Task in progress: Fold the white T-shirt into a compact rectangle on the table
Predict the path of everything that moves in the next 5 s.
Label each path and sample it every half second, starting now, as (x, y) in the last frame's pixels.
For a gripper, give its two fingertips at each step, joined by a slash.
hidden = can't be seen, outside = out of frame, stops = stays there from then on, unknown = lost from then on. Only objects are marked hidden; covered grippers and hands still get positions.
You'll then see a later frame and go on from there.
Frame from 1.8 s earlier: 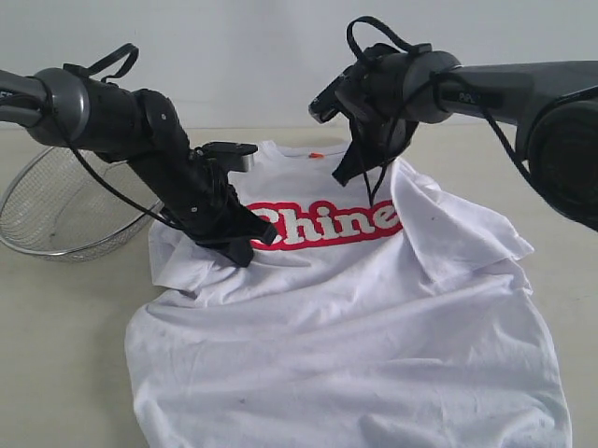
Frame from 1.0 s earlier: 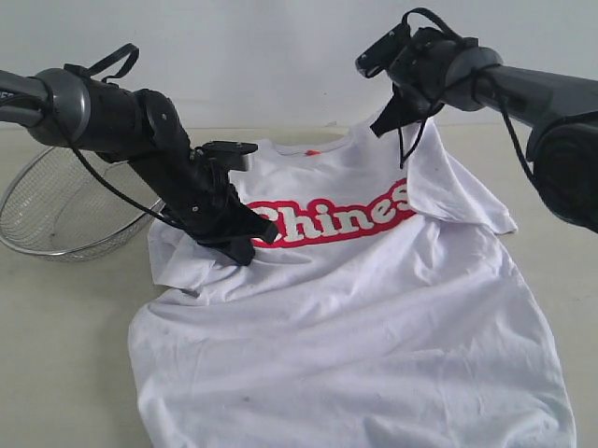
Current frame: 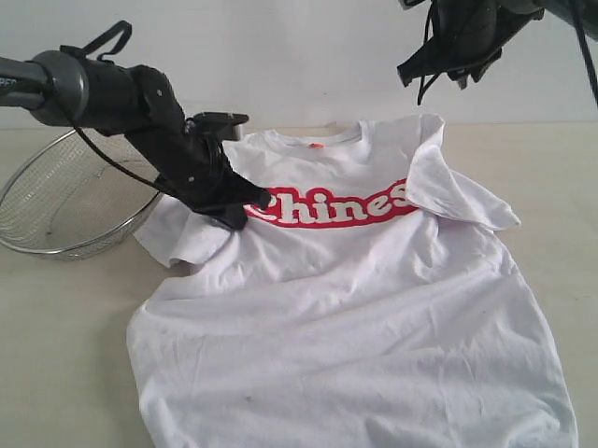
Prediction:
robot's left gripper: (240, 225)/(243, 225) (232, 196)/(234, 196) (242, 198)/(245, 198) (245, 200)/(247, 200) (247, 202)/(249, 202) (247, 202)/(250, 203) (247, 206)/(249, 206) stops
robot's right gripper: (459, 87)/(469, 82) (408, 163)/(443, 147) (378, 187)/(411, 164) (408, 207)/(434, 181) (420, 178)/(442, 155) (433, 197)/(433, 196) (420, 194)/(421, 194) (431, 180)/(432, 180) (397, 150)/(397, 150) (338, 149)/(339, 149) (323, 154)/(370, 144)

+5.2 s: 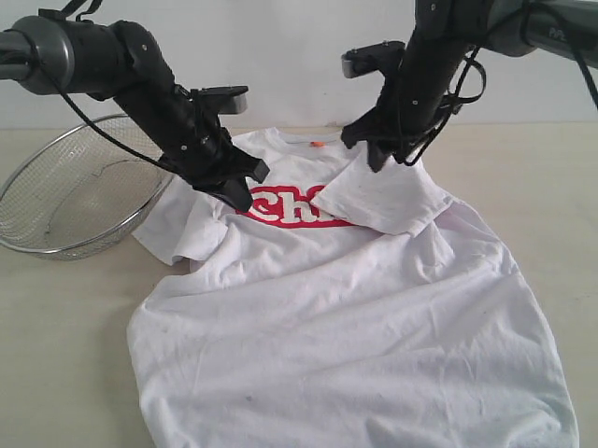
white T-shirt: (349, 310) (349, 310) (349, 310) (357, 308) (369, 306) (370, 305) (370, 305) (370, 305) (372, 305) (378, 304) (378, 304)
wire mesh basket: (87, 187) (87, 187) (74, 185) stops
robot's left gripper: (249, 205)/(251, 206) (220, 194)/(222, 195) (167, 193)/(169, 193) (258, 230)/(260, 230) (274, 210)/(276, 210) (263, 165)/(265, 165) (255, 198)/(257, 199) (252, 295)/(254, 296) (253, 310)/(256, 311) (253, 311)/(255, 313) (190, 268)/(193, 269)
robot's right gripper: (375, 168)/(394, 162) (382, 194)/(382, 194) (362, 185)/(362, 185) (396, 198)/(397, 198) (433, 182)/(434, 182) (434, 127)/(434, 127) (424, 175)/(424, 174) (460, 319)/(460, 319) (474, 373)/(475, 373) (538, 372)/(539, 372) (552, 360)/(553, 360)

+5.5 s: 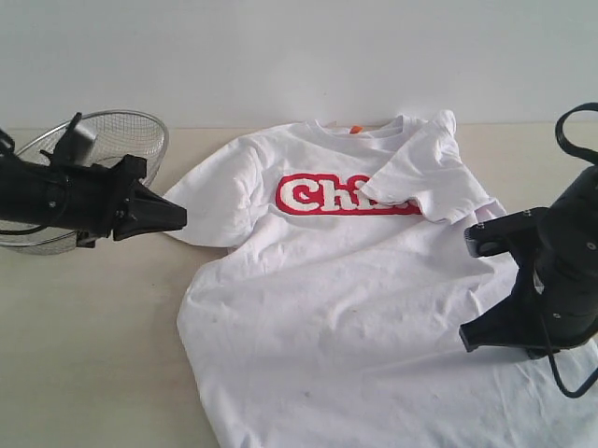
wire mesh basket: (74, 183) (74, 182) (75, 178) (75, 166) stops
robot's left gripper: (185, 222)/(187, 220) (175, 227)/(176, 225) (141, 215)/(143, 213) (168, 217)/(179, 210) (154, 202)/(185, 194) (149, 206)/(188, 202) (155, 216)/(185, 212) (190, 214)/(212, 209) (196, 206)/(228, 202) (174, 192)/(209, 190) (188, 205)/(222, 199)
robot's right gripper: (529, 350)/(530, 350) (510, 348)/(511, 347) (505, 347)/(506, 347) (492, 342)/(492, 342) (491, 345)/(491, 344) (490, 345)/(491, 345) (489, 348)/(489, 348) (487, 347)/(488, 347) (487, 347)/(487, 347) stops

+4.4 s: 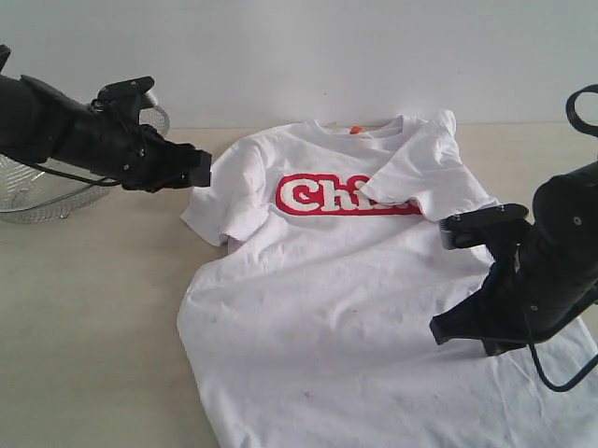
robot's left gripper: (175, 183)/(210, 182) (180, 207)/(215, 203) (229, 188)/(231, 188) (312, 146)/(315, 146) (346, 141)/(351, 140) (366, 181)/(384, 180) (257, 179)/(260, 181) (172, 245)/(174, 246) (160, 310)/(163, 310) (162, 343)/(165, 342) (154, 377)/(157, 377)
robot's right gripper: (486, 347)/(487, 347) (484, 348)/(485, 348) (482, 349)/(482, 349) (481, 348)/(481, 348) (477, 345)/(477, 345) (470, 330)/(471, 330) (432, 231)/(433, 231) (434, 237)/(435, 236) (505, 316)/(505, 316) (595, 380)/(596, 380) (585, 368)/(586, 368)

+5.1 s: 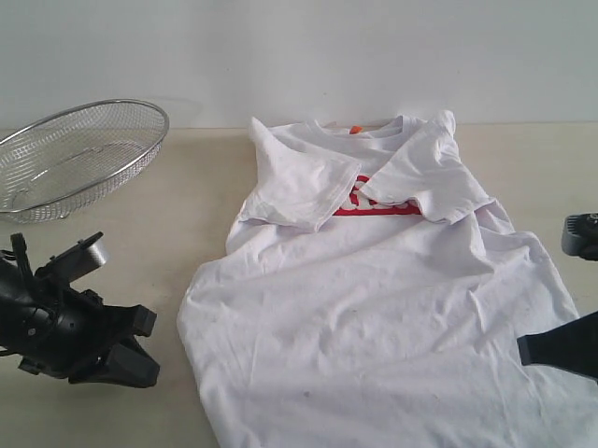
white T-shirt: (386, 307) (386, 307) (386, 307) (382, 281) (379, 256) (375, 235) (371, 229) (365, 221) (365, 228) stops
robot's left gripper: (154, 378)/(157, 377) (160, 397)/(189, 382) (199, 389)/(228, 366) (247, 325)/(250, 323) (281, 134)/(283, 132) (300, 83)/(302, 81) (290, 94)/(322, 70) (279, 72)/(304, 50) (267, 136)/(284, 127) (245, 138)/(253, 136) (208, 146)/(210, 146)
robot's right gripper: (579, 362)/(580, 362) (573, 356)/(574, 356) (568, 351)/(569, 351) (568, 351)/(569, 351) (568, 351)/(569, 351) (568, 351)/(569, 351) (498, 364)/(504, 361) (417, 365)/(464, 335) (417, 365)/(465, 337) (406, 344)/(453, 317) (330, 341)/(365, 303)

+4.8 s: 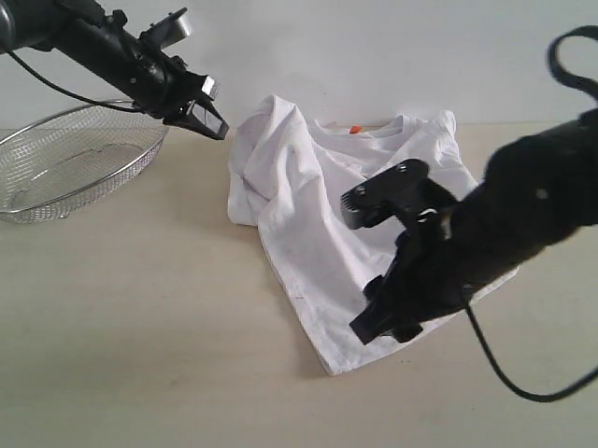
white T-shirt: (365, 227) (365, 227) (365, 226) (366, 225) (367, 225) (367, 224) (369, 218) (371, 211) (377, 188) (375, 173) (377, 172)
robot's left gripper: (222, 135)/(224, 135) (199, 146)/(201, 146) (192, 143)/(194, 143) (195, 141)/(197, 141) (195, 141)/(197, 141) (195, 141)/(197, 141) (195, 141)/(197, 141) (195, 140)/(197, 140) (195, 139)/(197, 138) (185, 140)/(188, 140) (157, 125)/(159, 125)
robot's right gripper: (367, 327)/(408, 296) (341, 354)/(372, 314) (359, 354)/(360, 353) (348, 376)/(380, 331) (320, 373)/(353, 330) (341, 358)/(370, 312) (352, 361)/(373, 328) (382, 302)/(383, 300) (402, 166)/(403, 165) (401, 85)/(402, 84) (419, 73)/(421, 72)

